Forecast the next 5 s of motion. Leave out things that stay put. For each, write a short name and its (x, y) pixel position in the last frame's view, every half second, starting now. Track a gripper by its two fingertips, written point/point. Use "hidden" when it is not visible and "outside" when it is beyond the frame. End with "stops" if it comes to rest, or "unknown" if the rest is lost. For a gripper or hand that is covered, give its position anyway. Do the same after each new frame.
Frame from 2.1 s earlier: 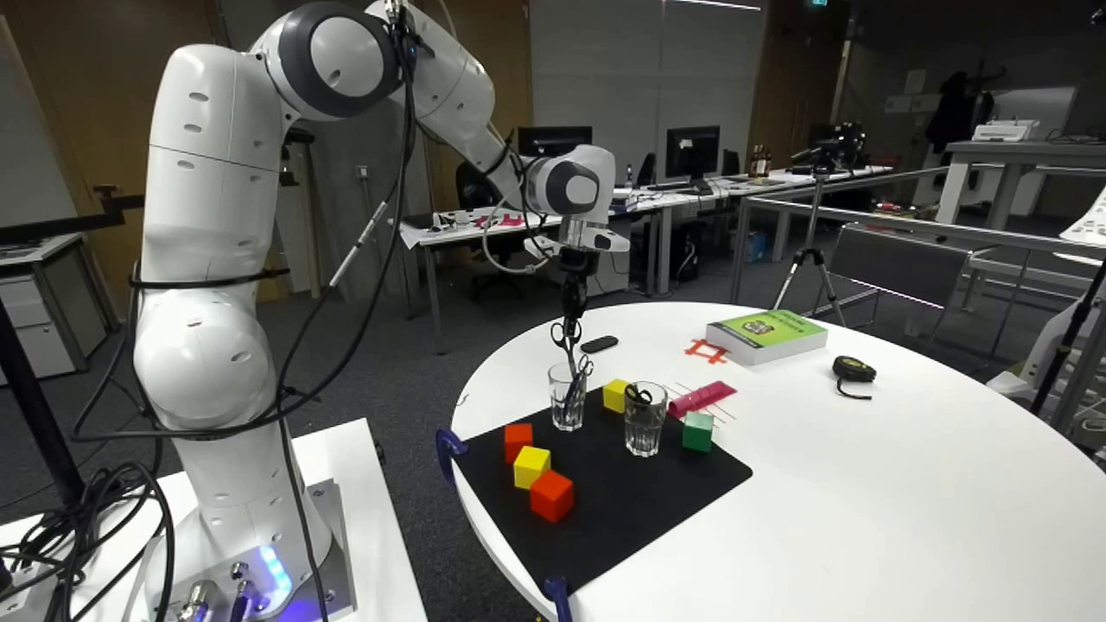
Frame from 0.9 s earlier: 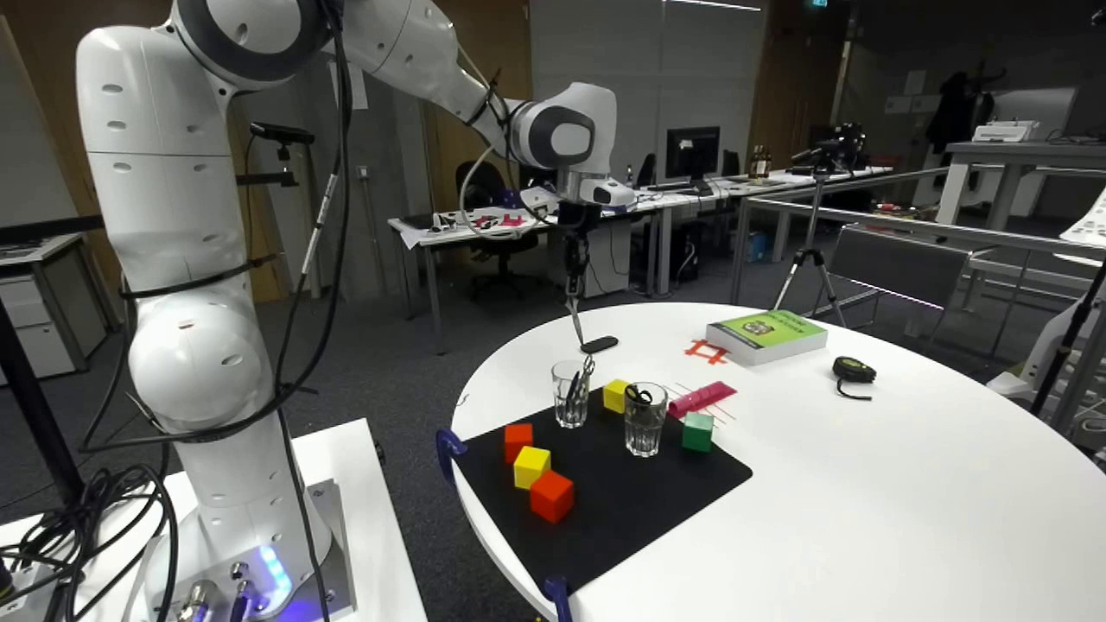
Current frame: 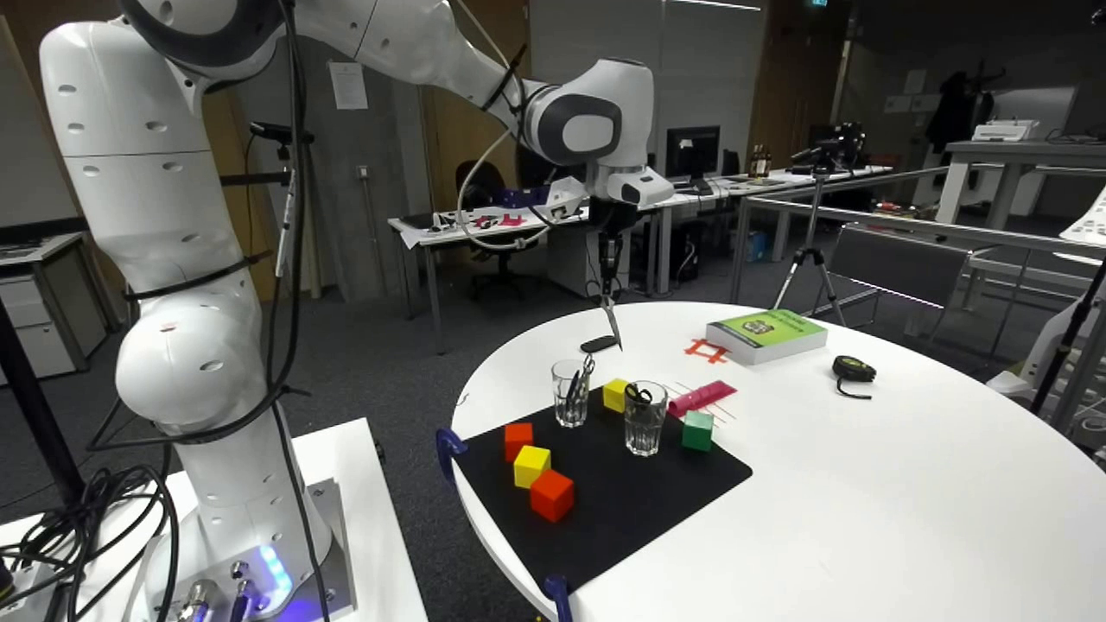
black-handled scissors: (608, 309) (610, 310) (611, 312) (619, 319) (630, 331) (637, 341) (644, 349) (647, 354) (655, 333) (650, 313) (633, 322)
gripper: (608, 296)/(608, 293) (611, 296)/(611, 293) (611, 300)/(611, 297) (620, 306)/(620, 303) (631, 320)/(631, 317) (637, 330)/(638, 327) (645, 340)/(645, 337) (647, 345)/(648, 342) (655, 324)/(655, 321) (649, 300)/(650, 297) (633, 310)/(634, 308)

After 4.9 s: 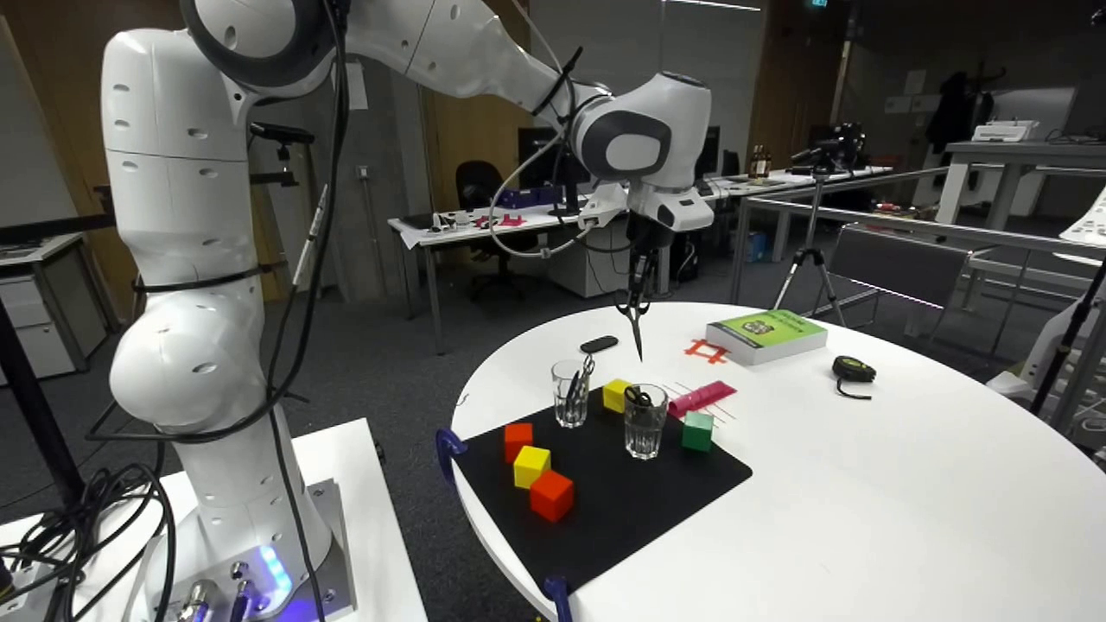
black-handled scissors: (634, 320) (626, 337) (628, 346) (635, 357) (645, 370) (647, 378) (648, 386) (648, 391) (646, 399) (645, 408) (643, 410)
gripper: (635, 308)/(636, 305) (627, 328)/(628, 325) (630, 336)/(631, 333) (637, 346)/(638, 343) (645, 359)/(646, 356) (648, 369)/(649, 366) (651, 376)/(653, 373) (652, 380)/(653, 377) (648, 385)/(651, 378) (649, 387)/(659, 365) (653, 374)/(665, 347)

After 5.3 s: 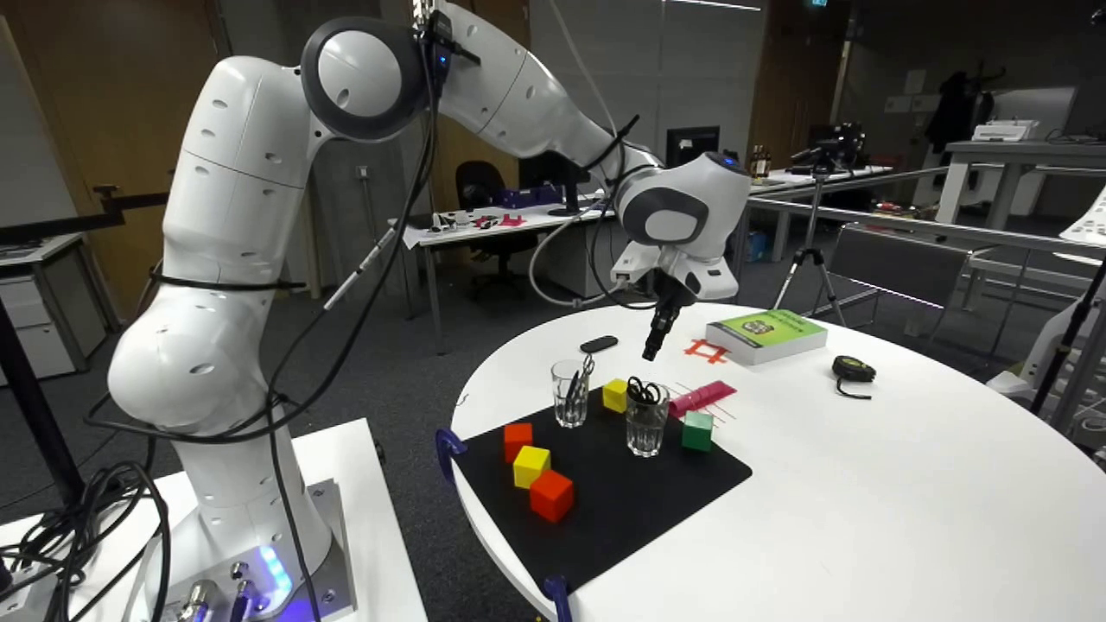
gripper: (650, 360)/(660, 334) (635, 335)/(648, 313) (618, 333)/(638, 317) (605, 334)/(624, 320) (605, 337)/(624, 323) (610, 338)/(635, 325) (600, 345)/(627, 334) (591, 348)/(620, 339) (580, 349)/(610, 344) (576, 356)/(608, 353) (578, 361)/(603, 360)

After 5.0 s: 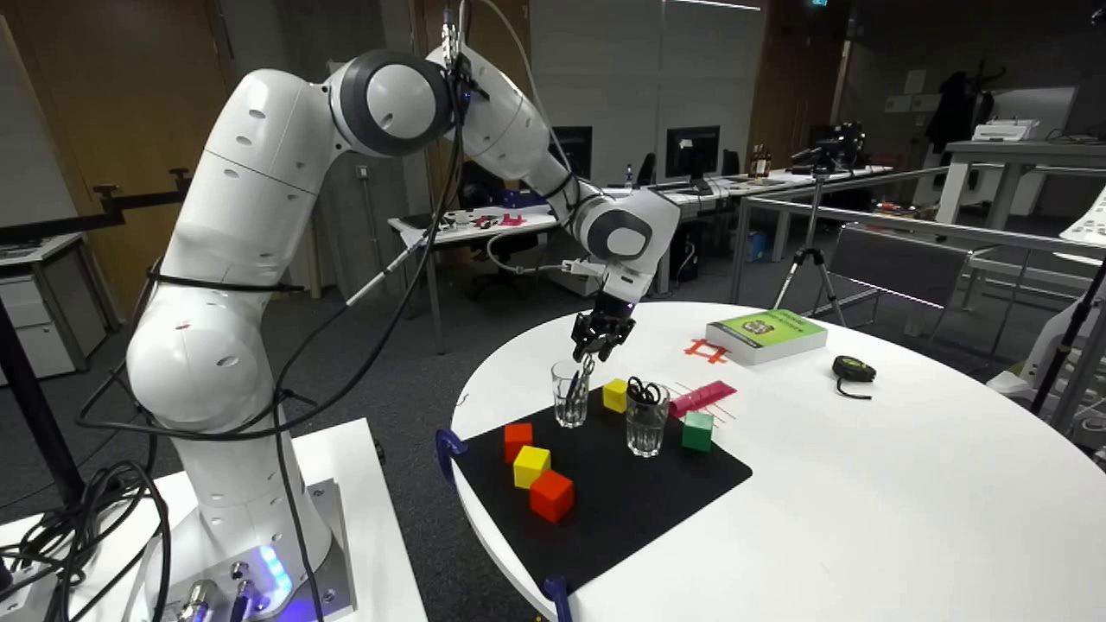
silver metal scissors: (577, 384) (577, 380) (577, 372) (579, 358) (585, 334) (593, 314) (611, 310) (637, 317) (653, 323) (653, 323) (650, 335)
gripper: (578, 361)/(603, 360) (584, 362)/(590, 362) (581, 351)/(583, 351) (584, 339)/(586, 339) (588, 314)/(590, 314) (591, 290)/(593, 290) (608, 287)/(610, 286) (635, 291)/(637, 290) (648, 296)/(649, 295) (648, 297)/(649, 296) (645, 310)/(647, 309)

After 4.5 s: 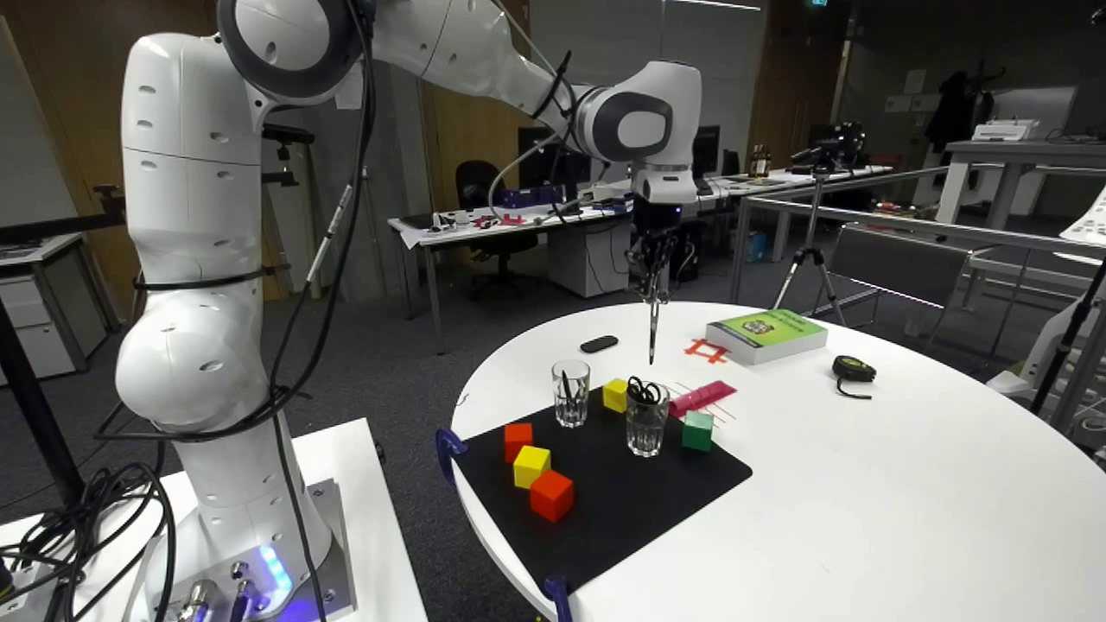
silver metal scissors: (653, 323) (650, 336) (648, 347) (650, 358) (653, 370) (653, 376) (652, 383) (652, 389) (652, 394) (652, 400) (654, 404)
gripper: (648, 297)/(649, 296) (645, 311)/(647, 310) (643, 325)/(645, 324) (645, 335)/(646, 334) (649, 347)/(650, 346) (649, 353)/(651, 352) (649, 360)/(650, 359) (648, 368)/(650, 367) (649, 375)/(651, 375) (645, 379)/(656, 374) (643, 374)/(666, 363)

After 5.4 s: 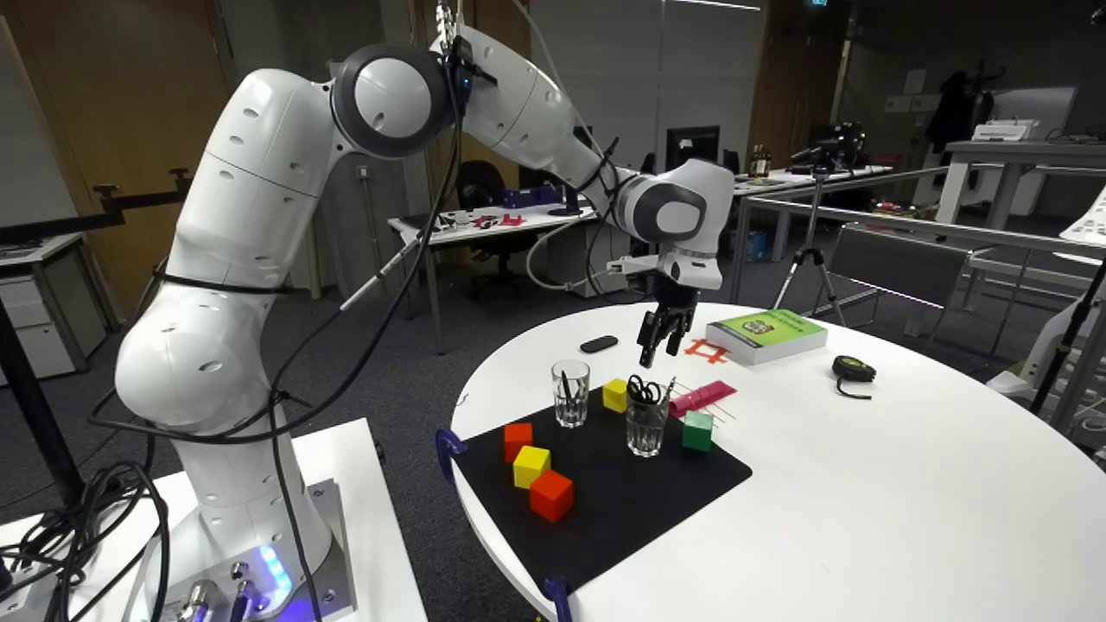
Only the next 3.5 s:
gripper: (648, 368)/(672, 355) (653, 347)/(675, 334) (660, 320)/(670, 304) (650, 300)/(650, 284) (636, 281)/(629, 265) (625, 273)/(614, 258) (619, 277)/(604, 262) (617, 283)/(600, 267)

